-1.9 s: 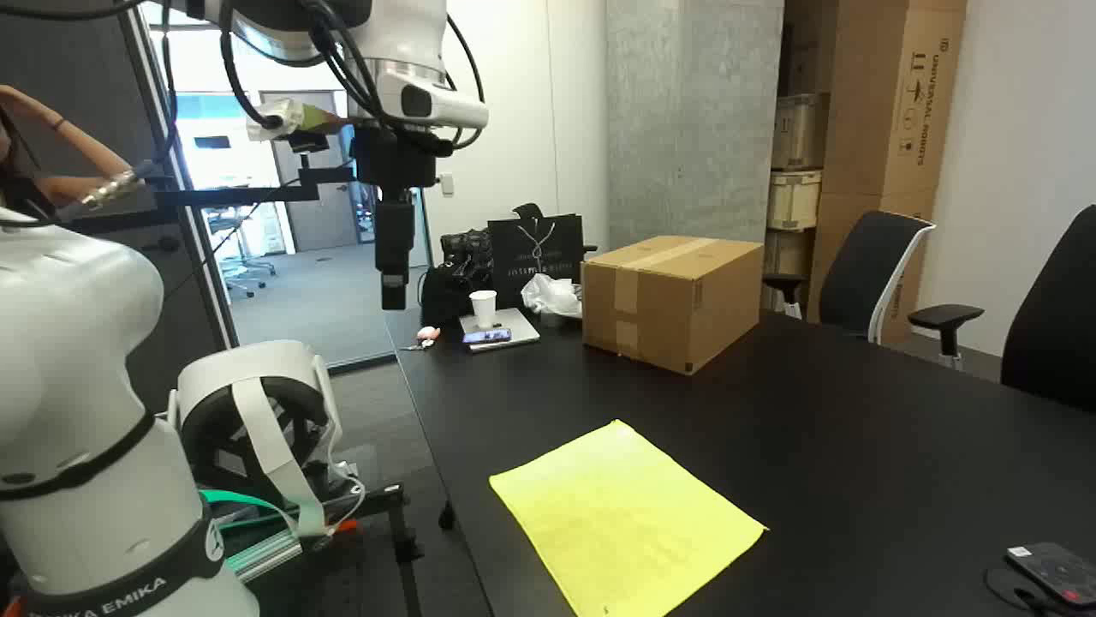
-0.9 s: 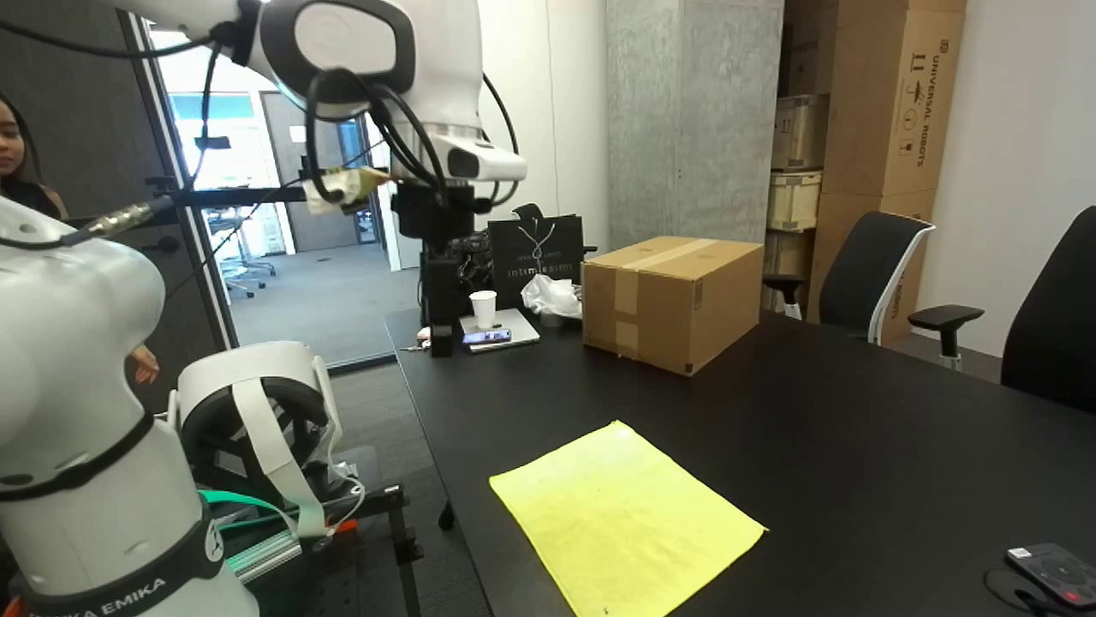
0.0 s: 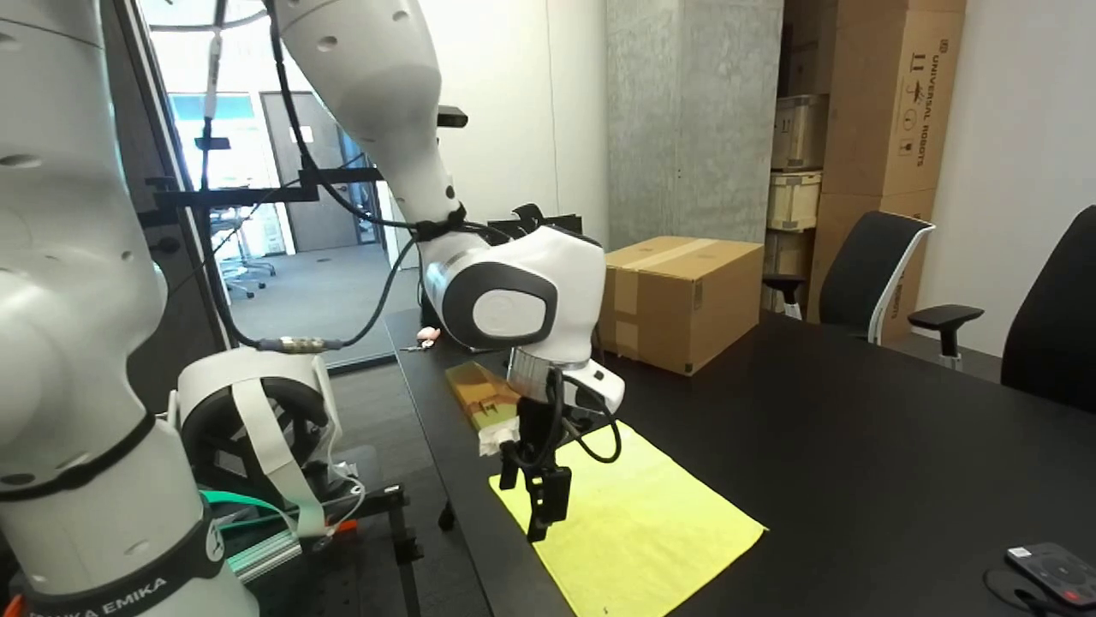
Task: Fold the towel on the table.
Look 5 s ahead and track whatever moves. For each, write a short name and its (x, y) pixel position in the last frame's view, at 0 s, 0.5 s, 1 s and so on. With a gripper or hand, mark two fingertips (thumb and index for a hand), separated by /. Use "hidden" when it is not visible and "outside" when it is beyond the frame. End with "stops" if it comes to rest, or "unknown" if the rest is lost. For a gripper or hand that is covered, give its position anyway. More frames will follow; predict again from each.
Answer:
yellow towel: (623, 521) (623, 521) (623, 521) (623, 521) (623, 521) (624, 521) (625, 523) (628, 521) (632, 515) (636, 509) (640, 501)
gripper: (536, 537)/(508, 490) (571, 572)/(539, 524) (589, 608)/(558, 555) outside/(586, 576) outside/(590, 582) outside/(585, 594) outside/(596, 607) (609, 614)/(606, 609) (618, 603)/(615, 597) (643, 547)/(640, 542) (672, 507)/(669, 502)

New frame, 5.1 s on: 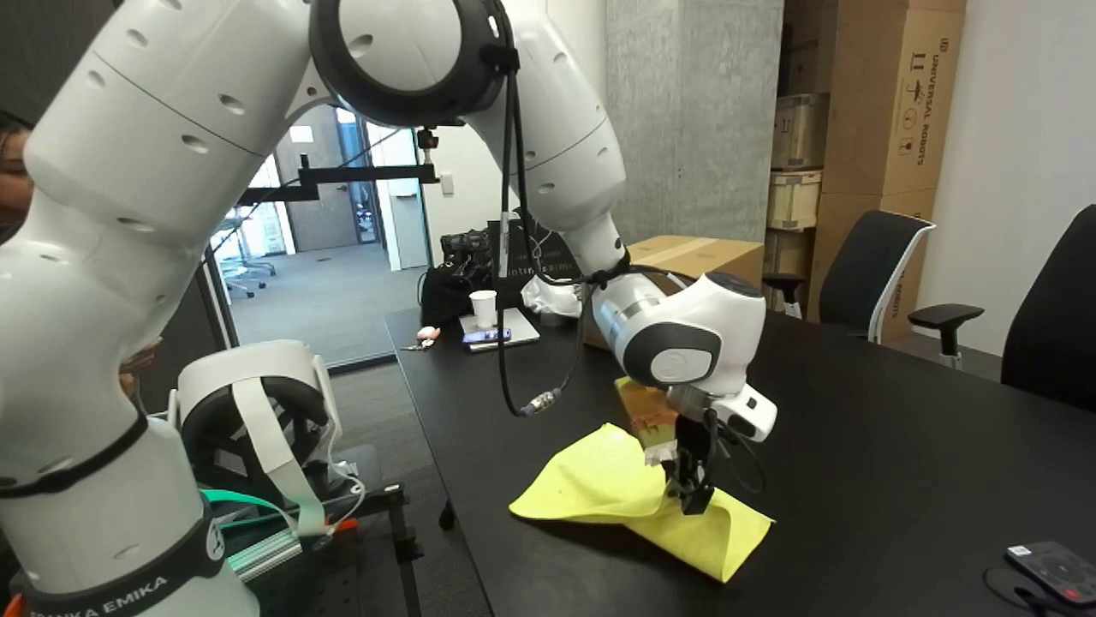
human hand on the right: (125, 384)/(132, 399) outside outside (133, 374)/(140, 388) (140, 370)/(148, 385) stops
gripper: (674, 505)/(672, 500) (694, 504)/(692, 500) (730, 493)/(721, 474) (721, 473)/(703, 436) (624, 485)/(614, 449) (539, 511)/(541, 472) (518, 500)/(526, 460) (522, 509)/(532, 467) (528, 510)/(538, 466) (535, 505)/(544, 462) (539, 504)/(548, 461)

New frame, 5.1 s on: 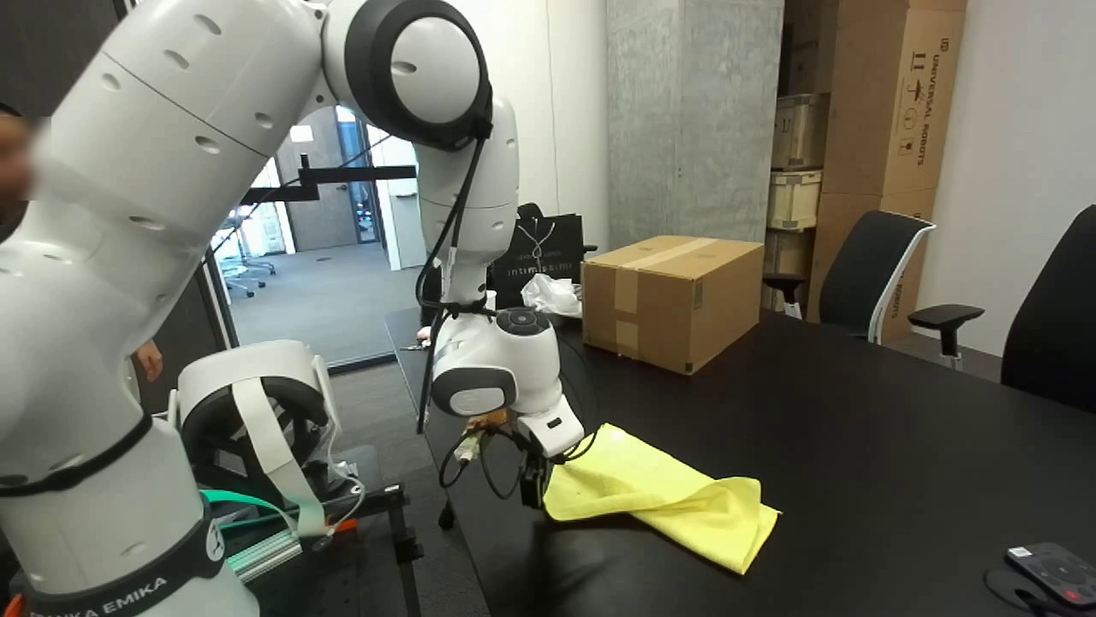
human hand on the left: outside outside outside outside outside outside outside (175, 267)/(183, 274) (211, 254)/(227, 258) (232, 260)/(251, 262) (233, 257)/(252, 257)
human hand on the right: (140, 365)/(151, 381) (140, 365)/(152, 381) (141, 365)/(153, 381) (143, 365)/(154, 381) (143, 365)/(154, 381) (147, 364)/(157, 380) (152, 362)/(163, 378) (158, 360)/(168, 376) stops
gripper: (539, 505)/(549, 462) (543, 514)/(554, 470) (552, 525)/(563, 480) (552, 524)/(564, 481) (555, 520)/(564, 488) (553, 501)/(557, 484) (543, 473)/(544, 471) (554, 456)/(554, 454) (598, 411)/(598, 410) (613, 396)/(612, 395) (626, 408)/(620, 401)

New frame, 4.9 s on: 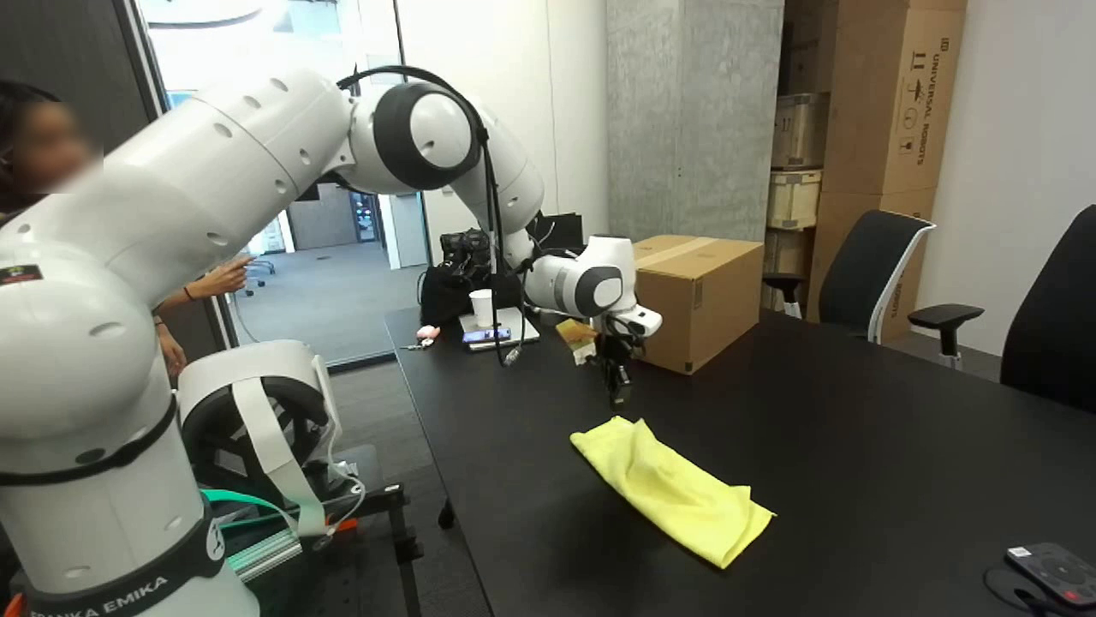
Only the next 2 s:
human hand on the left: (233, 257)/(252, 257) outside (10, 98)/(27, 118) outside outside
gripper: (619, 411)/(616, 408) (640, 396)/(628, 382) (625, 378)/(609, 363) (583, 327)/(564, 317) (552, 247)/(527, 244)

